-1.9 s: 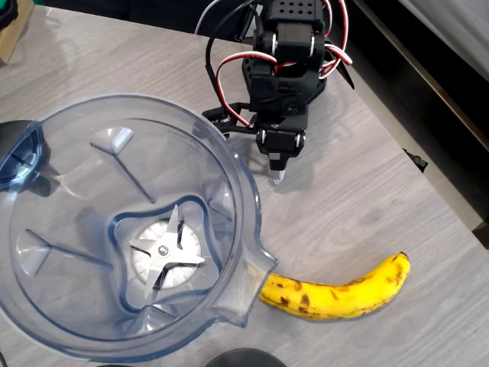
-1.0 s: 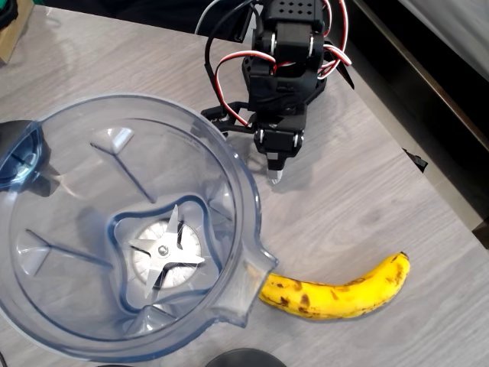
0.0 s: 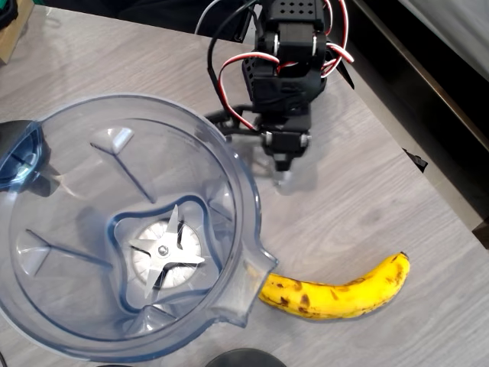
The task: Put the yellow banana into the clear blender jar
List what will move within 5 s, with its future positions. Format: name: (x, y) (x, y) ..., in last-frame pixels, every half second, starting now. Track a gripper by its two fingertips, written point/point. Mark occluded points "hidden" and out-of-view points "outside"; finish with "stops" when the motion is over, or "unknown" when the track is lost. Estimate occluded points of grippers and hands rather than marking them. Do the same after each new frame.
yellow banana with brown spots: (333, 295) (333, 295) (333, 295) (333, 295) (333, 295) (333, 293) (331, 292) (347, 296) (382, 298) (420, 280) (434, 206)
gripper: (279, 178)/(279, 178) (334, 202)/(334, 202) (352, 256)/(362, 283) (375, 264)/(395, 304) (376, 261)/(396, 299) (374, 257)/(390, 287) (380, 257)/(388, 272) (398, 265)/(408, 281) (440, 264)/(454, 281) (479, 241)/outside outside

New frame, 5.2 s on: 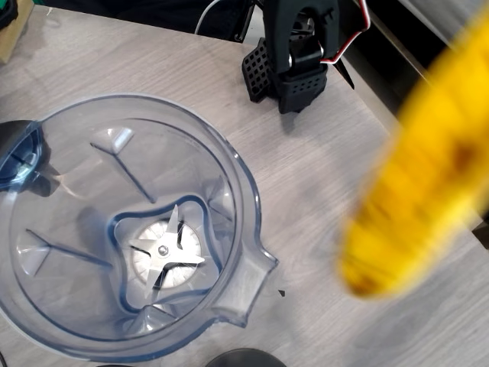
yellow banana with brown spots: (432, 162) (234, 43) (122, 61) (121, 206) (118, 250) (115, 286) stops
gripper: outside outside (247, 41)/(246, 7) (168, 223)/(157, 224) (165, 245)/(145, 256) (247, 169)/(242, 159) (285, 171)/(285, 171) (266, 177)/(266, 177) stops

